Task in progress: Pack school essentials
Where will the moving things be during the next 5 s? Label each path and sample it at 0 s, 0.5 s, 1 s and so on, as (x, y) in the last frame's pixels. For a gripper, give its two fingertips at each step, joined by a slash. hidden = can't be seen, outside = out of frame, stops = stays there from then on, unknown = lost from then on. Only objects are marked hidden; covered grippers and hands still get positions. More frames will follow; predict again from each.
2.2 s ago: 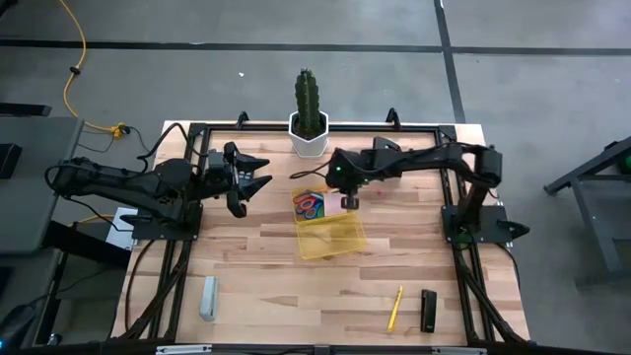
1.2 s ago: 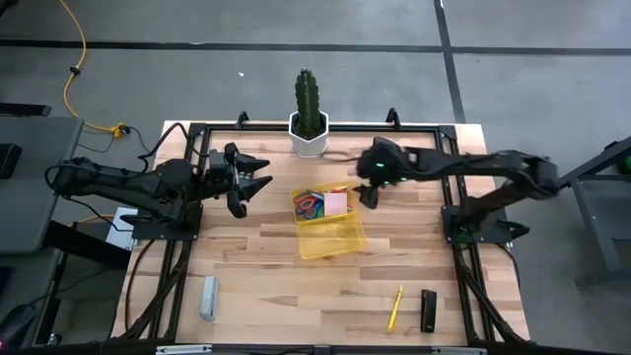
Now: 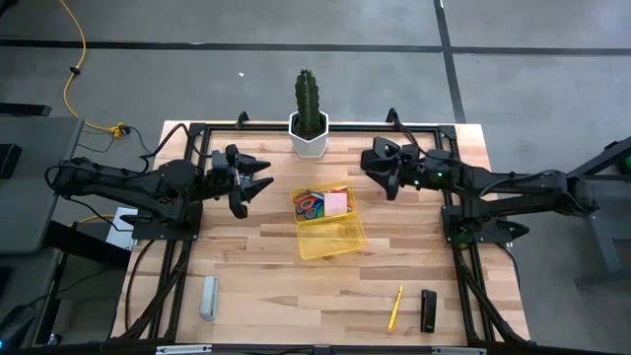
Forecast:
robot's right gripper: (365, 173)/(370, 163) (374, 175)/(387, 173) (376, 188)/(390, 189) (379, 192)/(389, 193) (384, 193)/(388, 193) (390, 193)/(391, 193) (368, 185)/(369, 184) (347, 183)/(347, 181) (345, 183)/(345, 182) (340, 192)/(342, 191) (333, 188)/(339, 183)

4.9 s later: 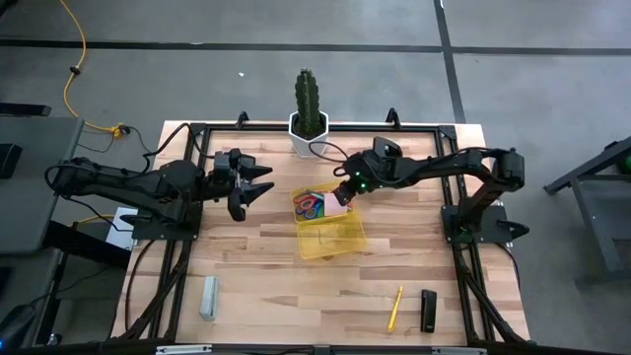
yellow pen: (395, 309) (395, 309) (395, 309) (395, 309) (395, 309) (395, 309) (395, 309) (388, 298) (378, 286) (369, 273) (351, 213)
robot's right gripper: (337, 191)/(343, 187) (346, 180)/(348, 171) (364, 175)/(364, 163) (363, 176)/(363, 165) (359, 193)/(360, 188) (386, 286)/(396, 286) (390, 304)/(402, 305) (392, 300)/(402, 301) (396, 298)/(397, 298) (366, 267)/(366, 267) (340, 192)/(340, 192)

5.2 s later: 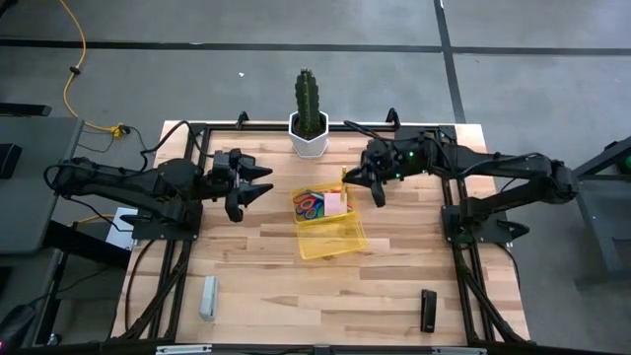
yellow pen: (344, 188) (344, 189) (330, 197) hidden hidden (329, 214) stops
robot's left gripper: (273, 172)/(273, 185) (272, 171)/(273, 184) (272, 171)/(273, 184) (272, 170)/(273, 183) (272, 169)/(273, 183) (272, 170)/(273, 184) (272, 170)/(273, 184) (273, 171)/(273, 185) (273, 171)/(273, 185) (264, 165)/(265, 178) (243, 177)/(243, 177)
robot's right gripper: (343, 180)/(343, 180) (343, 181)/(343, 181) (327, 191)/(327, 191) (330, 202)/(330, 202) (327, 209)/(326, 206) (340, 215)/(337, 201) (351, 198)/(353, 186) (356, 180)/(355, 164) (357, 184)/(355, 168) stops

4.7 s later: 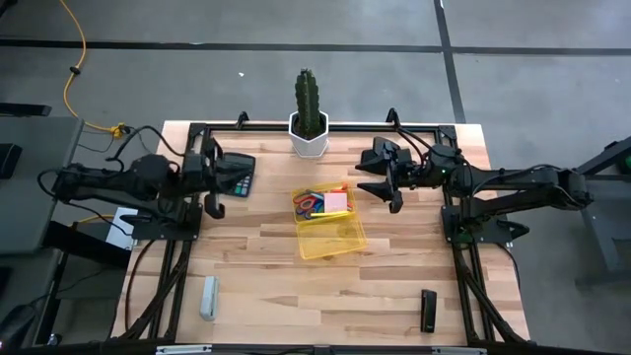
robot's left gripper: (252, 168)/(252, 171) (239, 178)/(239, 178) (243, 193)/(243, 193) (248, 201)/(248, 201) stops
robot's right gripper: (357, 185)/(355, 168) (357, 185)/(354, 169) (356, 182)/(354, 168) (356, 183)/(354, 170) (362, 183)/(362, 177) (393, 194)/(393, 194) (403, 207)/(403, 207) (398, 215)/(398, 215) (394, 210)/(394, 210) stops

